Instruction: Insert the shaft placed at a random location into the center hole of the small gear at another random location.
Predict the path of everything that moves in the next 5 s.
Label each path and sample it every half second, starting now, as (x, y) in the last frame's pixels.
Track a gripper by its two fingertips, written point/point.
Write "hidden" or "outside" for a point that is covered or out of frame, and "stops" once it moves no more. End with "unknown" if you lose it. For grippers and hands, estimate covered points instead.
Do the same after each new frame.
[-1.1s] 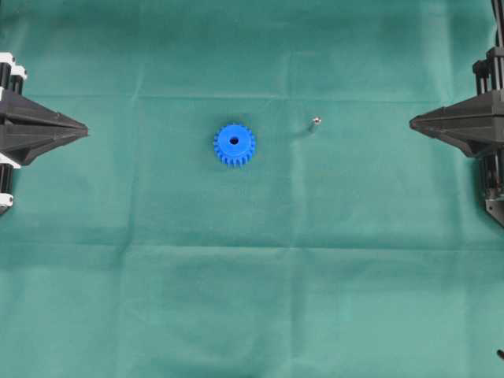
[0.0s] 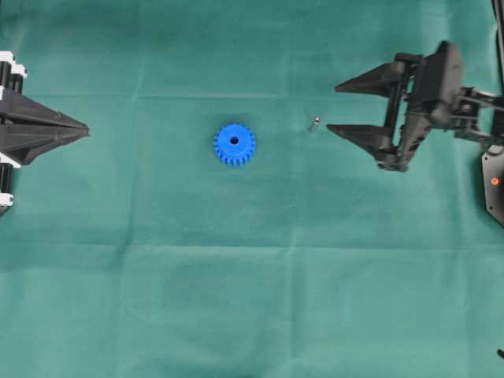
small metal shaft: (315, 124) (315, 124) (315, 124) (314, 124) (316, 107) (299, 111) (253, 122) (234, 131) (234, 134) (232, 134) (228, 132)
robot's right gripper: (324, 131)/(333, 85) (306, 139)/(315, 99) (309, 123)/(311, 116) (308, 121)/(310, 115) (312, 104)/(313, 98) (293, 109)/(294, 102) (237, 121)/(238, 114) (224, 127)/(225, 120) (224, 133)/(225, 126) (223, 133)/(224, 126) (218, 130)/(219, 123)

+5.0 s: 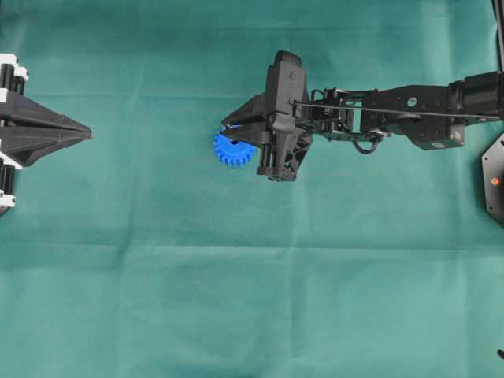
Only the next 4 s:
small metal shaft: (228, 132) (228, 135) (228, 134) (230, 132) (231, 137) (234, 141) stops
robot's right gripper: (218, 130)/(219, 123) (219, 133)/(220, 126) (219, 132)/(219, 125) (220, 129)/(220, 122) (222, 135)/(222, 128) (224, 140)/(225, 133) (222, 157)/(226, 116) (219, 150)/(223, 110) (233, 150)/(238, 109)

